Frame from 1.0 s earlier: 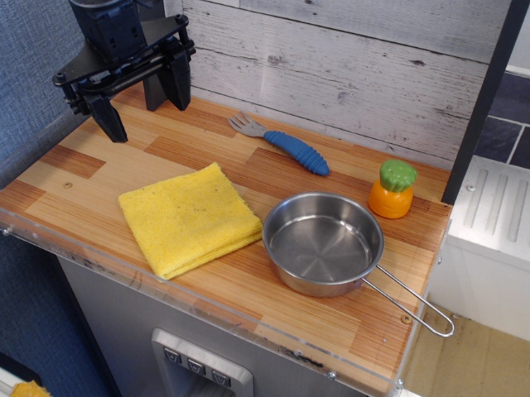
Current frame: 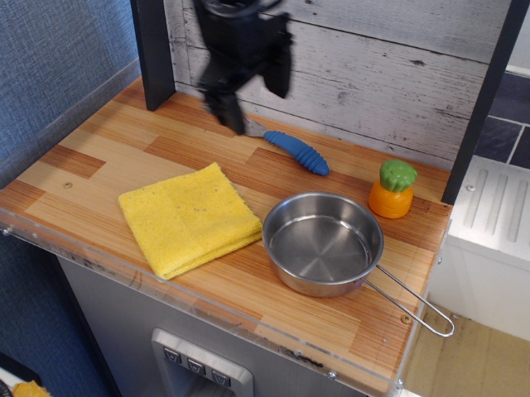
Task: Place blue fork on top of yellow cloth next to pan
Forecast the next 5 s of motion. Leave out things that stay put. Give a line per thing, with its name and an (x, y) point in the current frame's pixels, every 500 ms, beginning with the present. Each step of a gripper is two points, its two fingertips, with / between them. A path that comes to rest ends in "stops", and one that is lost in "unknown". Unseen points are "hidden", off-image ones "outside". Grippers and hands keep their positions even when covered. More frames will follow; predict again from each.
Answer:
blue-handled fork: (282, 143) (282, 143) (282, 143) (279, 147) (276, 150) (258, 140) (229, 122) (198, 114) (154, 145) (152, 174) (156, 186)
black robot gripper: (239, 134)/(282, 97) (272, 152)/(312, 120) (282, 169)/(319, 140) (285, 171)/(315, 148) (289, 173)/(311, 157) (270, 164)/(291, 150) (235, 148)/(260, 132) (199, 141)/(227, 125) (153, 174)/(184, 160) (152, 201)/(183, 189) (152, 210)/(189, 199)

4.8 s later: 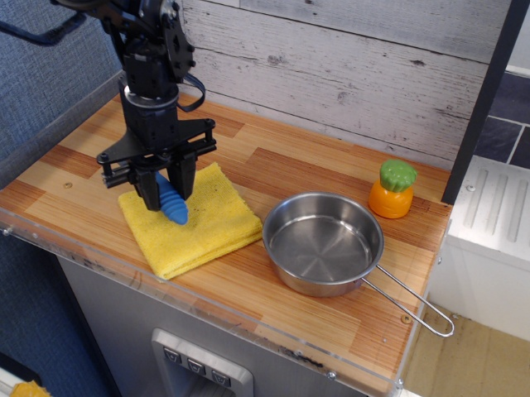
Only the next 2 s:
blue-handled fork: (153, 183) (159, 191) stops
black robot gripper: (154, 210)/(185, 199) (149, 211)/(193, 199) (146, 207)/(202, 192) (147, 166)/(208, 145) (155, 124)/(217, 99)

